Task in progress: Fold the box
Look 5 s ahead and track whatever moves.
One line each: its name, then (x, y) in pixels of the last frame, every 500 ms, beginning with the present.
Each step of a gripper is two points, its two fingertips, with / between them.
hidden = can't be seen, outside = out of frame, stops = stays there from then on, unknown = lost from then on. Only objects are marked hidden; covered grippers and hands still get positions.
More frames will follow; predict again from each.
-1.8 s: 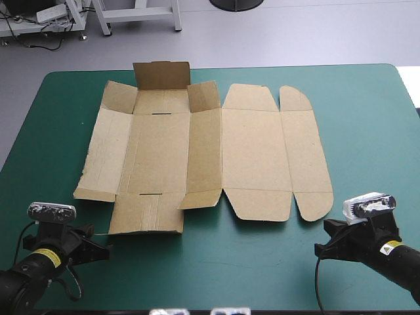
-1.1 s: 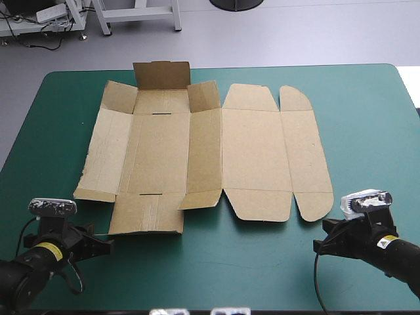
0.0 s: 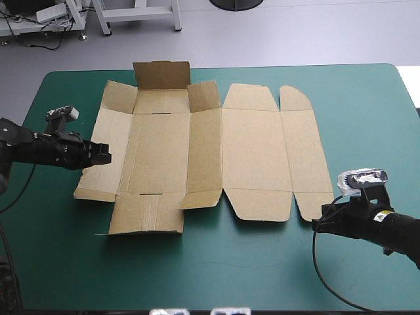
brown cardboard box: (203, 151) (203, 151) (203, 151) (203, 151) (203, 151) (204, 151) (202, 151) (204, 163) (209, 184) (215, 205) (211, 217)
left gripper: (110, 156)/(110, 159) (104, 154)/(97, 161) (97, 153)/(84, 162) (95, 154)/(78, 165) (103, 161)/(87, 170) (110, 164)/(97, 171) (107, 162)/(101, 165) (116, 156)/(114, 158) (135, 149)/(134, 152) (154, 142)/(155, 146) (155, 147)/(157, 151)

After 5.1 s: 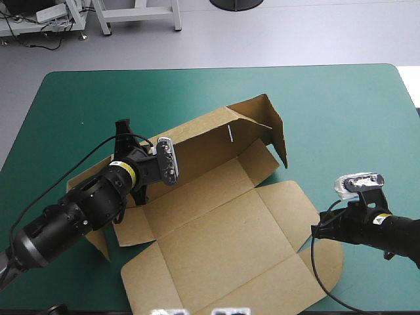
brown cardboard box: (210, 218) (204, 221) (201, 224) (202, 225) (203, 225) (203, 225) (200, 227) (196, 229) (195, 229) (193, 229) (191, 228)
left gripper: (154, 148)/(156, 152) (159, 149)/(160, 153) (163, 151)/(164, 155) (165, 152)/(166, 156) (166, 153)/(167, 157) (166, 154)/(167, 158) (166, 155)/(167, 159) (167, 154)/(168, 158) (168, 152)/(169, 157) stops
right gripper: (320, 216)/(322, 213) (314, 194)/(316, 190) (309, 159)/(310, 155) (293, 117)/(293, 114) (273, 114)/(273, 111) (271, 125)/(270, 121) (272, 137)/(271, 133) (275, 144)/(274, 141) (277, 147)/(276, 144) (280, 145)/(280, 141) (281, 150)/(280, 147)

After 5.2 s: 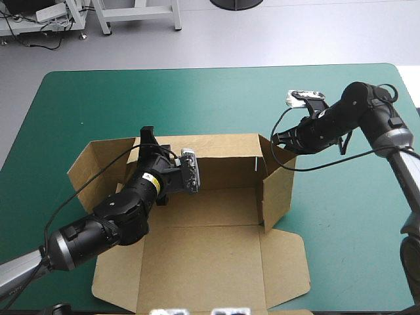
brown cardboard box: (190, 228) (189, 228) (188, 228) (188, 228) (188, 229) (188, 229) (187, 229) (189, 227) (193, 222) (186, 220) (186, 218)
left gripper: (167, 148)/(168, 153) (168, 148)/(169, 153) (168, 148)/(169, 153) (168, 148)/(169, 153) (168, 148)/(169, 153) (168, 148)/(169, 153) (168, 148)/(169, 153) (167, 146)/(168, 151) (165, 142)/(167, 147) (161, 141)/(163, 147) (162, 138)/(164, 150)
right gripper: (280, 155)/(280, 152) (276, 168)/(275, 165) (273, 182)/(273, 179) (267, 191)/(267, 187) (260, 194)/(259, 191) (251, 195)/(254, 192) (244, 196)/(258, 191) (242, 190)/(262, 183) (240, 179)/(261, 171) (240, 175)/(256, 169) (245, 171)/(249, 170)

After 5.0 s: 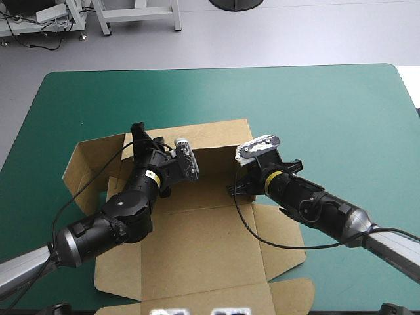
brown cardboard box: (186, 219) (186, 215) (192, 212) (202, 208) (213, 211) (222, 209) (225, 210) (224, 205) (223, 204) (224, 204) (228, 200)
left gripper: (161, 138)/(164, 150) (168, 132)/(174, 162) (161, 129)/(178, 164) (146, 128)/(179, 160) (81, 117)/(102, 132) (62, 119)/(72, 126) (70, 122)/(74, 125) (74, 123)/(76, 125) (75, 124)/(78, 126) (76, 125)/(79, 127) (80, 125)/(82, 127)
right gripper: (245, 171)/(249, 170) (241, 164)/(246, 163) (246, 157)/(249, 156) (254, 150)/(258, 149) (264, 146)/(268, 145) (269, 142)/(273, 142) (265, 141)/(271, 140) (264, 135)/(280, 133) (261, 141)/(280, 136) (261, 142)/(274, 139) (268, 137)/(273, 136)

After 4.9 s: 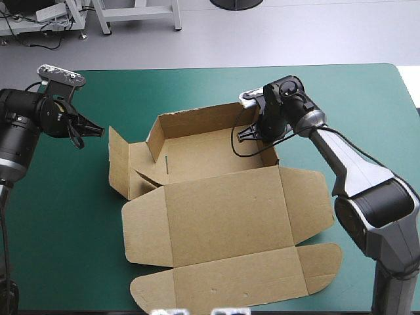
brown cardboard box: (225, 205) (239, 178) (253, 151) (216, 139) (207, 132) (227, 134) (235, 139) (239, 145) (242, 148) (243, 147) (237, 152)
left gripper: (77, 125)/(79, 127) (93, 123)/(95, 125) (110, 121)/(110, 123) (130, 108)/(130, 111) (147, 105)/(147, 108) (162, 108)/(162, 110) (167, 107)/(167, 110) (170, 105)/(170, 108) (172, 100)/(172, 104) (176, 90)/(176, 93) (176, 84)/(174, 90)
right gripper: (263, 142)/(269, 140) (288, 116)/(293, 115) (312, 90)/(318, 91) (303, 70)/(309, 71) (298, 70)/(304, 71) (299, 78)/(304, 79) (299, 82)/(305, 82) (300, 84)/(305, 85) (299, 86)/(305, 87) (300, 86)/(305, 87) (292, 90)/(298, 91)

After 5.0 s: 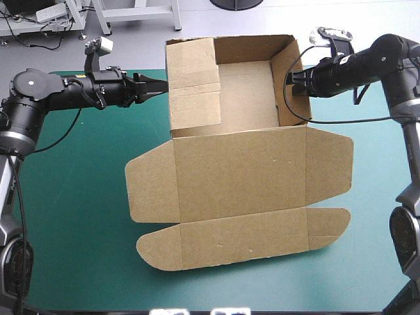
brown cardboard box: (237, 152) (229, 155) (223, 154) (215, 159) (214, 162) (211, 169) (203, 187) (203, 203) stops
left gripper: (176, 84)/(175, 90) (168, 88)/(160, 95) (171, 92)/(153, 104) (167, 99)/(148, 111) (161, 107)/(149, 113) (155, 112)/(150, 115) (147, 126)/(143, 127) (152, 139)/(147, 139) (157, 143)/(147, 143) (161, 146)/(145, 144) (164, 144)/(142, 142)
right gripper: (293, 90)/(298, 91) (285, 93)/(290, 93) (277, 95)/(282, 95) (266, 100)/(271, 101) (264, 102)/(270, 103) (263, 109)/(269, 110) (255, 124)/(260, 124) (251, 139)/(256, 138) (246, 142)/(256, 140) (241, 141)/(258, 138) (235, 136)/(261, 132)

